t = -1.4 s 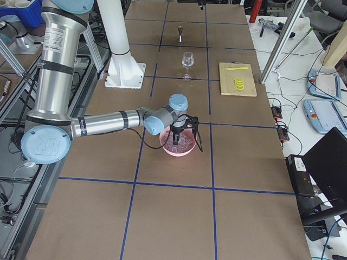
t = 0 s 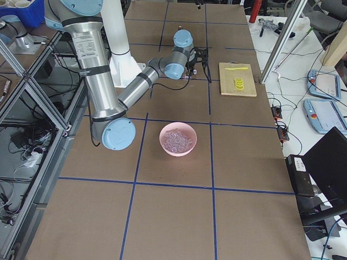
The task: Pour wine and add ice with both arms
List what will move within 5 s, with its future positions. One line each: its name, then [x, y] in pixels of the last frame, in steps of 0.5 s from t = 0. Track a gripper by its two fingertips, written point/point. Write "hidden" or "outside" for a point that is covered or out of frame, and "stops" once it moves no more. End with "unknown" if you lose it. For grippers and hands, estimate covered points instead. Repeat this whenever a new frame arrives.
clear ice cube: [192, 73] [192, 59] [191, 46] [189, 49] [187, 52] [186, 55] [187, 59] [187, 63] stops
robot's left gripper: [200, 6]/[198, 10] [200, 6]/[198, 10] [201, 6]/[199, 9] [201, 6]/[199, 9] [200, 5]/[198, 9] [200, 5]/[198, 9] [200, 6]/[197, 9] [201, 4]/[198, 8] outside outside outside
robot's right gripper: [192, 71]/[192, 75] [192, 45]/[191, 48] [191, 44]/[190, 47] [187, 47]/[186, 50] [186, 46]/[184, 52] [191, 51]/[188, 59] [208, 80]/[206, 89] [226, 116]/[226, 131] [226, 145]/[231, 162] [220, 149]/[226, 167] [214, 148]/[219, 166]

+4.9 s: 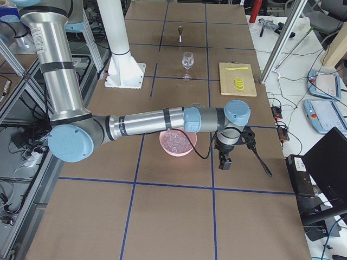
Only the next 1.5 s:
robot's right gripper: [216, 149]/[221, 167] [212, 144]/[218, 160] stops

